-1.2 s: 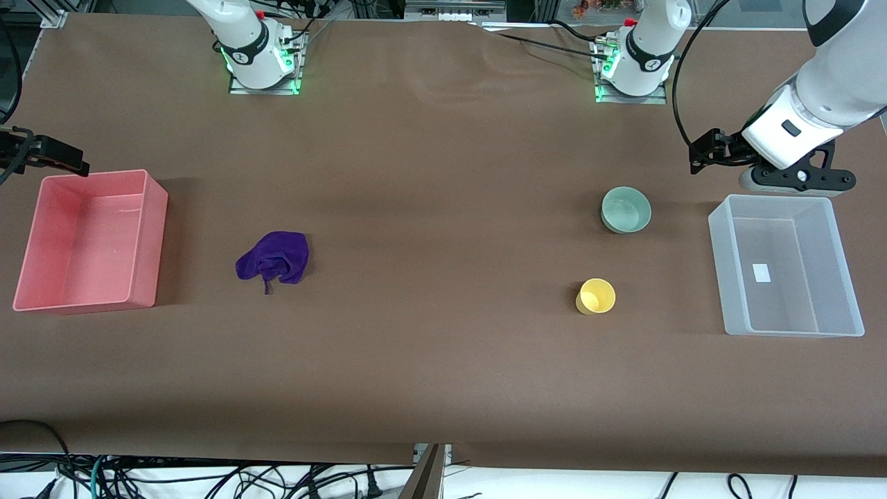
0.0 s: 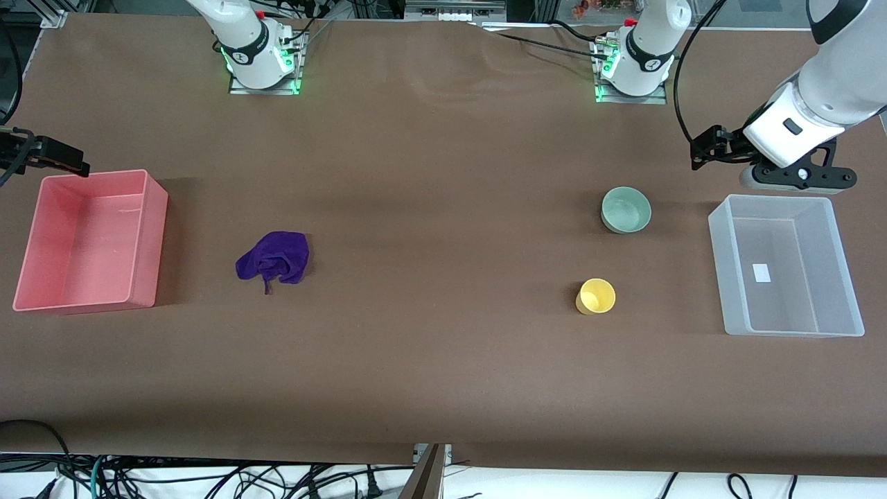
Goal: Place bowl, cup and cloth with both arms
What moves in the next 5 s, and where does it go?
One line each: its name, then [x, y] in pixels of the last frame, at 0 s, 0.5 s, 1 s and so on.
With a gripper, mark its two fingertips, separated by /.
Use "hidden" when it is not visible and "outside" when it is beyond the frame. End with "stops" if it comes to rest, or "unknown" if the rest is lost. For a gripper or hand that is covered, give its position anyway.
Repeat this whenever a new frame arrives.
purple cloth: [273, 258] [273, 258] [273, 258] [273, 258] [274, 258] [280, 257] [272, 257] [199, 247] [120, 222] [74, 208] [87, 217]
green bowl: [625, 209] [625, 209] [625, 209] [625, 209] [625, 209] [625, 209] [628, 211] [652, 214] [715, 230] [771, 259] [765, 266]
robot's left gripper: [695, 165]/[748, 169] [697, 167]/[750, 171] [693, 171]/[746, 175] [659, 201]/[704, 210] [641, 214]/[673, 236] [631, 217]/[650, 235] [636, 229]/[638, 231] [667, 231]/[668, 232] [760, 242]/[760, 243] [792, 276]/[793, 277] [783, 277]/[801, 292]
robot's right gripper: [27, 169]/[85, 171] [48, 180]/[103, 182] [83, 195]/[132, 196] [171, 241]/[211, 240] [245, 249]/[281, 246] [265, 254]/[295, 250] [273, 257]/[278, 256] [184, 243]/[186, 243] [54, 205]/[56, 204] [49, 202]/[51, 201] [66, 211]/[68, 211]

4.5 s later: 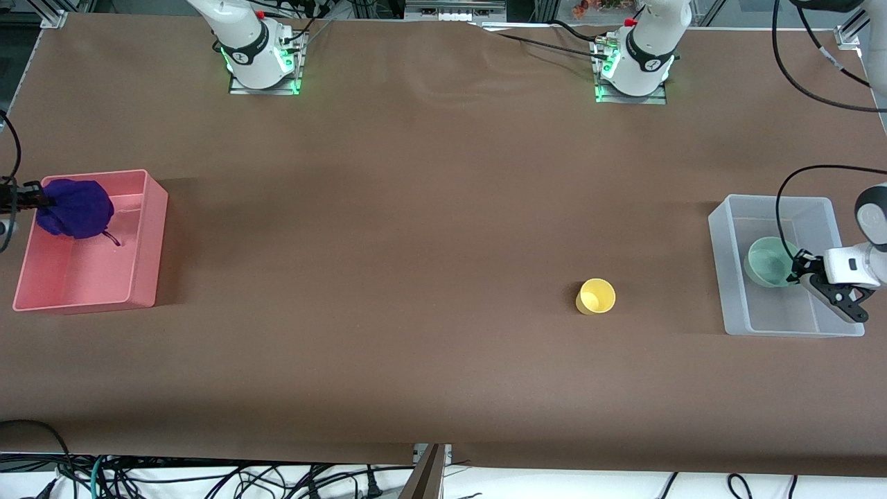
purple cloth: [75, 209] [88, 218] [106, 229] stops
yellow cup: [596, 297] [596, 297] [596, 297] [596, 297] [596, 297] [611, 292] [646, 281] [760, 258] stops
robot's left gripper: [791, 277]/[792, 278] [783, 277]/[803, 294] [716, 280]/[754, 306] [625, 297]/[660, 314] [592, 299]/[621, 312] [602, 305]/[605, 307] [655, 290]/[657, 291] [780, 268]/[782, 269] [780, 258]/[781, 259] [774, 259]/[790, 274] [779, 234]/[817, 264]
robot's right gripper: [52, 203]/[54, 202] [66, 212]/[68, 211] [31, 224]/[63, 215] [38, 223]/[86, 217] [71, 209]/[123, 205] [22, 182]/[83, 180] [29, 162]/[87, 166] [36, 164]/[94, 166] stops

